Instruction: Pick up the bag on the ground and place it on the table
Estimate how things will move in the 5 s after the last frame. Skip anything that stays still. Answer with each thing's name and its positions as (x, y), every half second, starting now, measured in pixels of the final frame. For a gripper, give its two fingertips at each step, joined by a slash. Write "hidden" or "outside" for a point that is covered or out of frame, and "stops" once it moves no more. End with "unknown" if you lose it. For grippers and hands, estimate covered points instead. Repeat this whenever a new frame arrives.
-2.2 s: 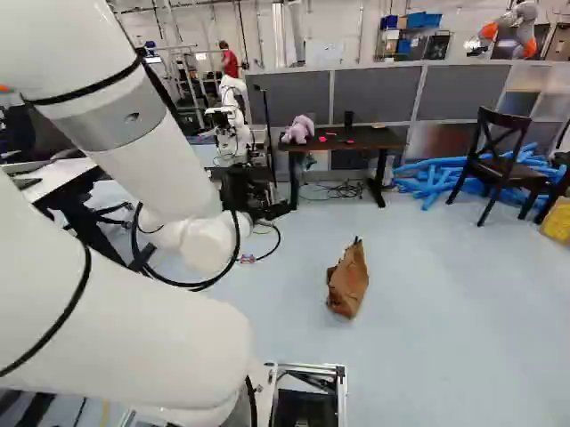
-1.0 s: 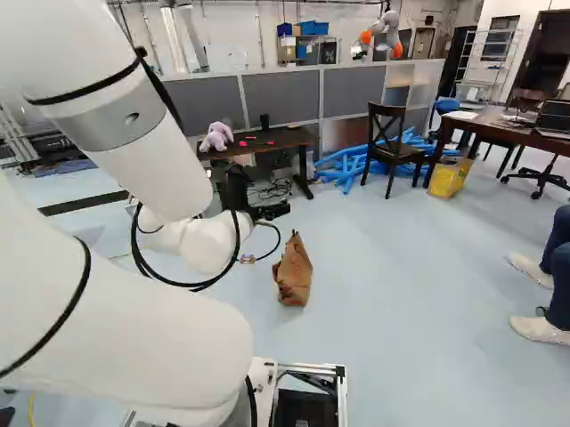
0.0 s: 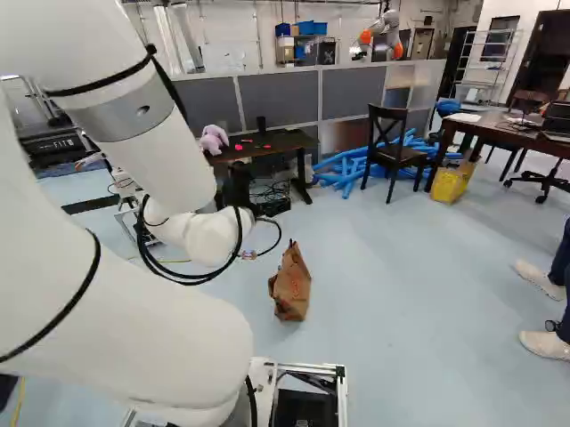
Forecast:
black robot gripper: (226, 168)/(250, 166) (234, 163)/(257, 163) (244, 166)/(267, 167) (251, 173)/(275, 177) (255, 184)/(280, 187) (258, 194)/(284, 197) (260, 208)/(287, 212) (261, 224)/(290, 228) (261, 240)/(292, 245) (257, 249)/(289, 255) (257, 255)/(288, 262)

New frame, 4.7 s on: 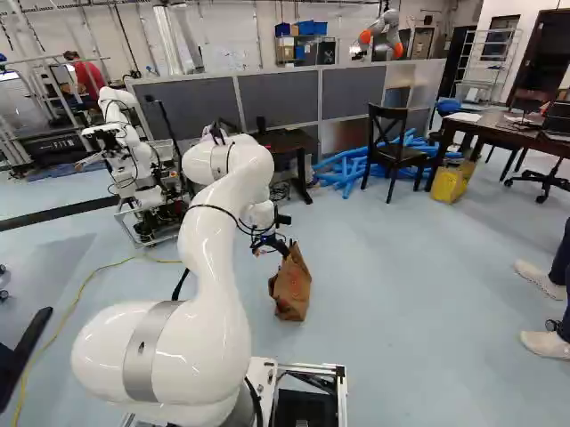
brown paper bag: (290, 284) (290, 284) (290, 284) (290, 284) (290, 284) (288, 285) (285, 285) (278, 286) (270, 286) (262, 289) (257, 294)
black robot gripper: (256, 252)/(287, 258) (257, 258)/(289, 264) (262, 266)/(293, 272) (266, 272)/(295, 278) (269, 276)/(294, 282) (277, 279)/(285, 281) (278, 279)/(282, 281) (273, 279)/(277, 281) (264, 279)/(268, 281) (255, 282)/(260, 284) (250, 286)/(255, 288)

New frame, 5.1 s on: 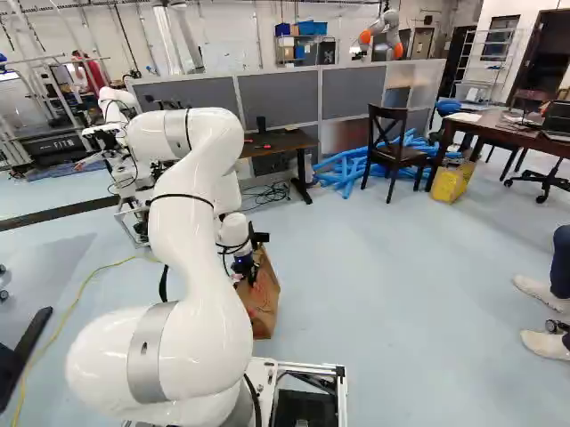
brown paper bag: (256, 295) (253, 301) (251, 303) (253, 301) (250, 296) (251, 294) (254, 291) (259, 276) (260, 264) (254, 258) (246, 254)
black robot gripper: (249, 287)/(254, 289) (244, 292)/(248, 294) (241, 294)/(246, 296) (242, 293)/(247, 294) (239, 290)/(244, 292) (241, 286)/(246, 288) (246, 281)/(250, 283) (252, 268)/(257, 269) (254, 254)/(258, 255) (249, 247)/(253, 247) (242, 240)/(247, 240)

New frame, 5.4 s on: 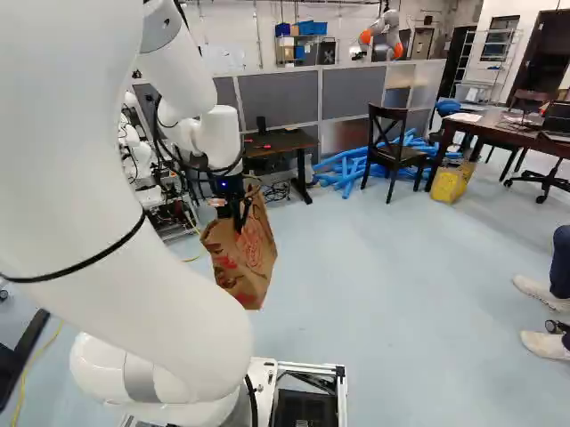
brown paper bag: (240, 251) (238, 244) (235, 237) (234, 231) (237, 225) stops
black robot gripper: (237, 235)/(241, 235) (234, 226)/(239, 226) (231, 218)/(236, 218) (230, 210)/(236, 210) (233, 204)/(239, 204) stops

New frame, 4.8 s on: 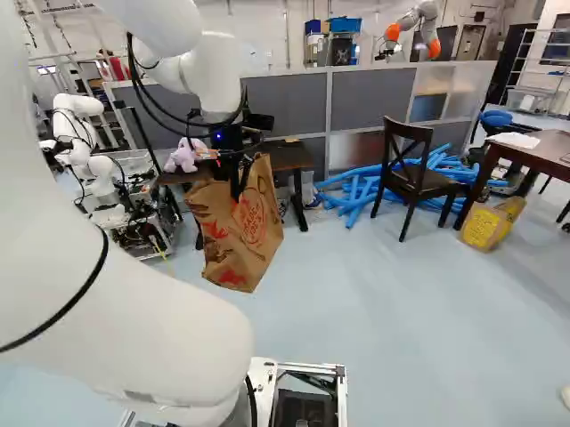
brown paper bag: (237, 225) (237, 225) (236, 225) (236, 225) (235, 225) (236, 225) (236, 225) (236, 225) (234, 220) (232, 206) (232, 196)
black robot gripper: (233, 204)/(239, 204) (233, 204)/(239, 204) (233, 204)/(239, 204) (233, 204)/(239, 204) (233, 204)/(239, 204) (233, 204)/(239, 204) (233, 204)/(239, 204) (233, 204)/(239, 204) (232, 199)/(237, 199) (230, 187)/(235, 187) (230, 175)/(235, 175)

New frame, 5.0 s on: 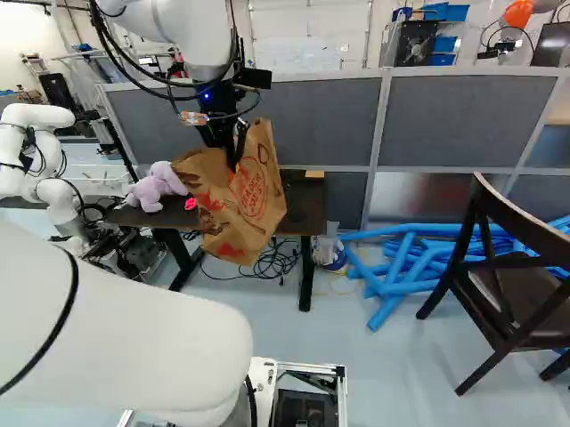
brown paper bag: (232, 196) (232, 187) (232, 187) (233, 187) (234, 187) (236, 187) (241, 185) (249, 182) (251, 180) (254, 178) (256, 176)
black robot gripper: (230, 175)/(235, 175) (231, 166)/(236, 166) (231, 166)/(236, 166) (231, 166)/(236, 166) (233, 166)/(238, 166) (234, 166)/(240, 165) (239, 164)/(244, 163) (246, 161)/(251, 160) (247, 158)/(253, 157) (248, 156)/(254, 155) (249, 154)/(255, 153)

